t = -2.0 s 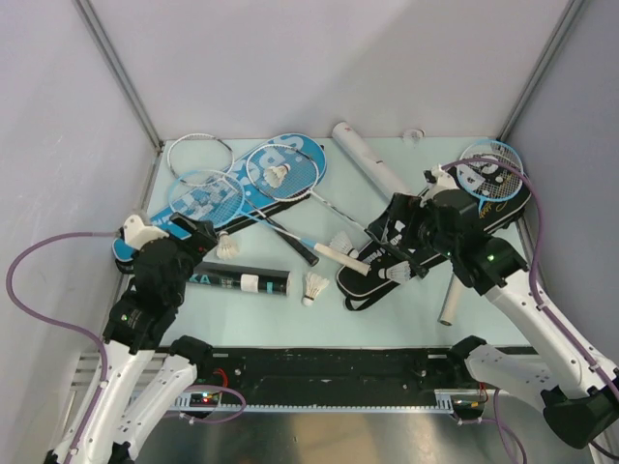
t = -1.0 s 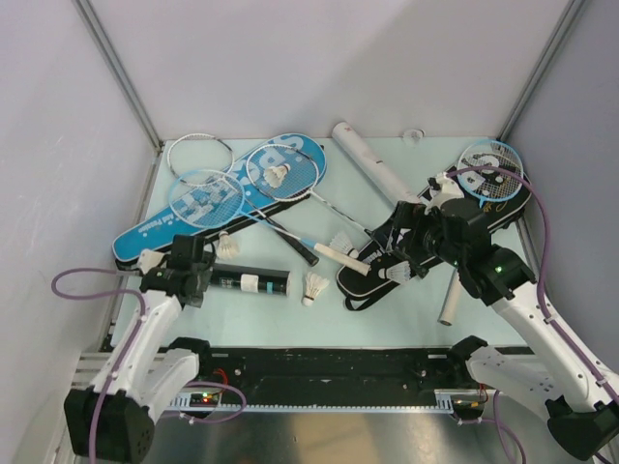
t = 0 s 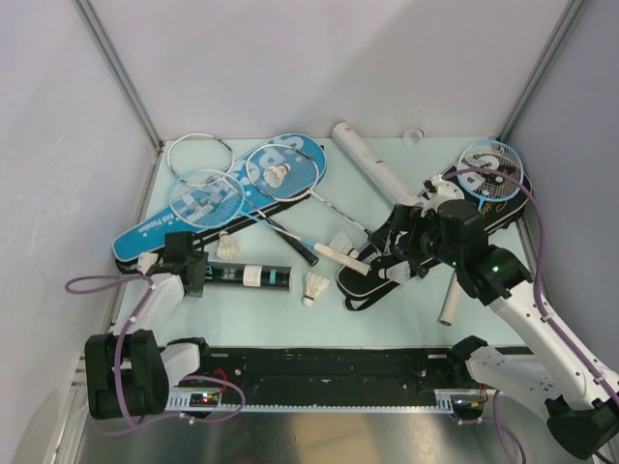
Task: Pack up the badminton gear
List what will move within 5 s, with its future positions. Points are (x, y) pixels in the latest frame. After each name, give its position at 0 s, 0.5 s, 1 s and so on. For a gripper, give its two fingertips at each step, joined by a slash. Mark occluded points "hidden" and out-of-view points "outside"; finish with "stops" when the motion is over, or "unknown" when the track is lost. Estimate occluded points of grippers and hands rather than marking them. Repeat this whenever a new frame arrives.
black shuttlecock tube: (226, 273) (223, 273) (238, 248) (264, 256) (276, 273) (274, 272) (270, 272) (256, 263) (235, 249) (236, 249) (240, 250)
clear plastic tube lid: hidden hidden (226, 144) (280, 176) (323, 202) (328, 208) (340, 203) (349, 195) (354, 192) (350, 203) (350, 203)
robot's left gripper: (199, 284)/(202, 262) (195, 289)/(200, 267) (189, 221)/(205, 206) (270, 240)/(290, 252) (280, 251)/(295, 270) (280, 253)/(293, 274) (277, 250)/(290, 272) (256, 242)/(274, 261) (228, 231)/(252, 245) (227, 230)/(251, 244) (232, 232)/(255, 247)
robot's right gripper: (370, 237)/(399, 238) (374, 236)/(402, 237) (370, 227)/(397, 229) (359, 193)/(371, 186) (338, 212)/(343, 208) (331, 221)/(331, 221) (349, 203)/(349, 203) (360, 188)/(360, 188) (360, 190)/(360, 190) (355, 190)/(356, 190) (347, 199)/(355, 198)

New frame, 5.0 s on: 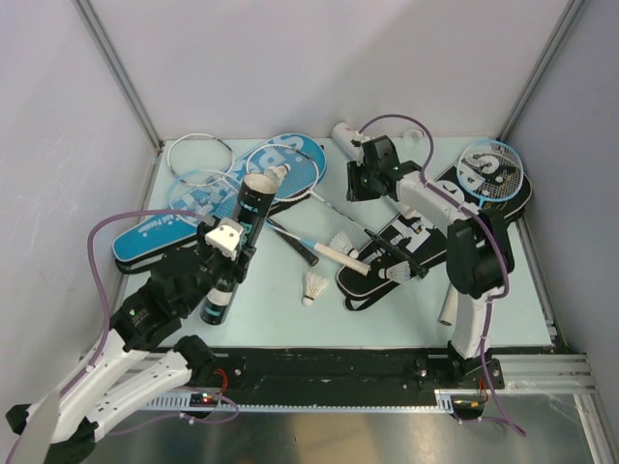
black shuttlecock tube: (240, 249) (243, 252) (245, 254) (245, 254) (249, 256) (261, 270) (266, 272) (268, 273) (267, 272) (268, 270) (275, 264)
white feather shuttlecock: (313, 288) (313, 288) (313, 288) (315, 286) (326, 243) (344, 198) (337, 221) (324, 240) (316, 243) hidden hidden
robot's left gripper: (231, 232)/(254, 246) (236, 236)/(258, 252) (239, 237)/(261, 254) (239, 237)/(260, 253) (244, 238)/(265, 255) (263, 253)/(277, 275) (269, 257)/(280, 281) (271, 258)/(281, 282) (270, 257)/(281, 281) (271, 256)/(282, 280) (275, 251)/(288, 273)
robot's right gripper: (348, 198)/(356, 197) (325, 248)/(334, 246) (310, 274)/(321, 270) (317, 281)/(317, 280) (332, 235)/(332, 235) (355, 198)/(355, 198) (345, 228)/(345, 228) (323, 246)/(323, 246) (309, 248)/(309, 248) (307, 248)/(310, 243) (332, 237)/(346, 213)

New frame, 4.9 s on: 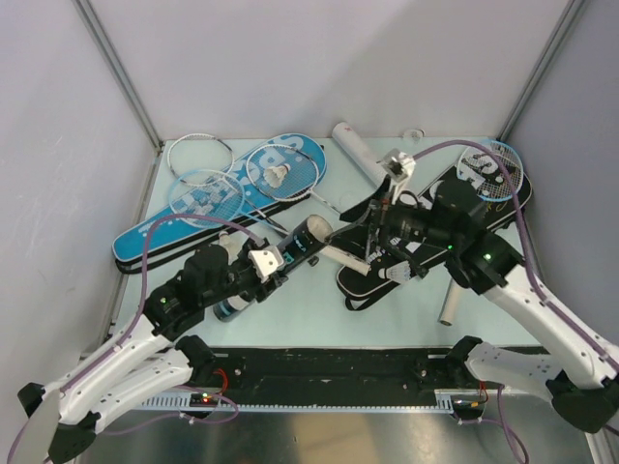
black shuttlecock tube: (272, 269) (287, 242) (294, 223) (309, 215) (324, 207) (333, 207) (341, 209) stops
white feather shuttlecock: (227, 246) hidden hidden hidden hidden hidden (227, 246) (230, 244) (232, 242) (232, 234) (230, 224)
robot's left gripper: (274, 252)/(287, 275) (282, 226)/(300, 244) (291, 205)/(304, 219) (290, 207)/(301, 219) (264, 214)/(284, 224) (230, 233)/(242, 217) (211, 256)/(212, 237) (217, 256)/(215, 237) (220, 247)/(219, 231) (220, 248)/(218, 228) (225, 248)/(223, 233)
robot's right gripper: (325, 237)/(340, 216) (338, 254)/(353, 230) (306, 269)/(317, 245) (298, 267)/(303, 249) (317, 247)/(324, 234) (335, 244)/(343, 229) stops

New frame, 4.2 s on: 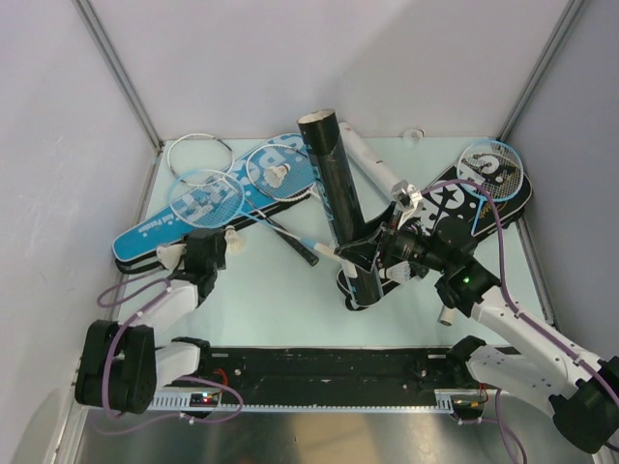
black shuttlecock tube: (339, 209) (340, 211) (341, 213) (342, 215) (343, 217) (337, 224) (334, 230) (335, 230) (336, 233) (342, 229) (346, 226)
white feather shuttlecock: (233, 241) (231, 230) (229, 220) (227, 209) (225, 198) (239, 205) (246, 216) (246, 217) (251, 217) (250, 215) (241, 209)
robot's left gripper: (220, 249)/(218, 230) (223, 251)/(222, 232) (226, 244)/(224, 234) (217, 229)/(217, 229) (216, 196)/(216, 196) (229, 203)/(229, 203) (248, 215)/(248, 215) (247, 217)/(247, 217) (243, 215)/(243, 215) (238, 214)/(238, 214) (233, 208)/(233, 208)
robot's right gripper: (336, 247)/(345, 232) (337, 247)/(346, 232) (337, 247)/(346, 232) (339, 247)/(350, 234) (350, 252)/(364, 233) (362, 245)/(374, 221) (363, 250)/(372, 225) (363, 250)/(372, 224) (364, 251)/(373, 225) (371, 246)/(382, 220) (373, 246)/(384, 220)

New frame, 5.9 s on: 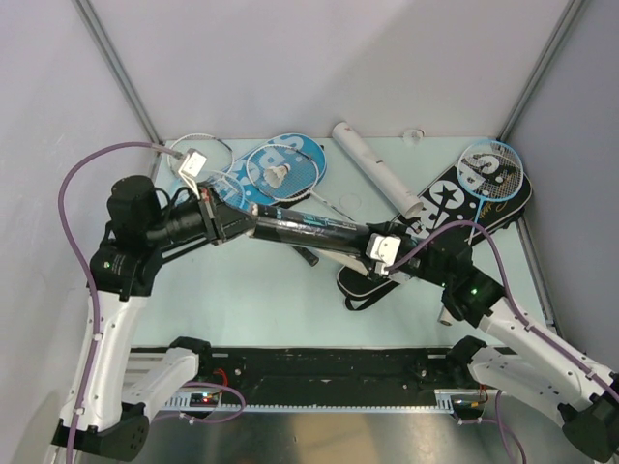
black shuttlecock tube: (330, 235) (326, 235) (328, 238) (332, 237) (348, 219) (366, 207) (367, 210) (362, 213) (355, 220) (338, 237) (336, 239)
white feather shuttlecock: (277, 175) (277, 175) (277, 175) (277, 175) (277, 175) (277, 175) (277, 175) (277, 169) (257, 149) (245, 183) (251, 198)
robot's left gripper: (262, 219)/(262, 219) (267, 219)/(267, 219) (264, 218)/(270, 221) (233, 194)/(255, 203) (225, 157)/(250, 147) (260, 174)/(275, 161) (275, 171)/(281, 162) (276, 163)/(276, 163) (254, 144)/(254, 144) (239, 182)/(239, 182) (242, 200)/(242, 200)
robot's right gripper: (356, 252)/(364, 226) (350, 254)/(359, 228) (347, 258)/(355, 231) (351, 258)/(361, 232) (357, 250)/(374, 228) (368, 240)/(388, 220) (366, 248)/(385, 226) (363, 250)/(381, 228) (363, 252)/(380, 230) (359, 258)/(370, 234) (369, 252)/(380, 229)

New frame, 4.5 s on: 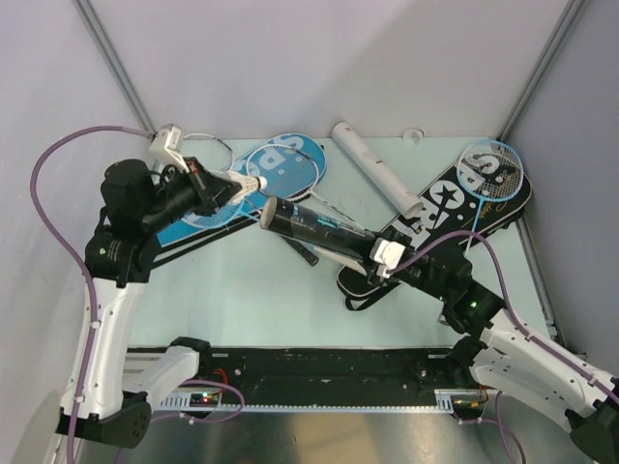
white feather shuttlecock: (244, 186) (252, 199) (259, 213) (266, 224) (265, 225) (265, 225) (265, 225) (267, 225) (269, 221) hidden hidden
robot's left gripper: (239, 184)/(239, 184) (243, 200)/(243, 200) (252, 213)/(252, 213) (263, 222)/(263, 222) (270, 226)/(270, 226) (264, 224)/(264, 224) (266, 221)/(266, 221) (266, 220)/(266, 220) (269, 216)/(269, 216) (273, 221)/(273, 221) (272, 219)/(274, 220)
robot's right gripper: (359, 258)/(371, 233) (369, 253)/(380, 229) (366, 255)/(376, 231) (360, 259)/(370, 233) (359, 261)/(368, 236) (358, 260)/(367, 235) (357, 261)/(367, 236) (355, 260)/(364, 235) (353, 260)/(363, 235) (350, 261)/(359, 236) (348, 261)/(357, 236)

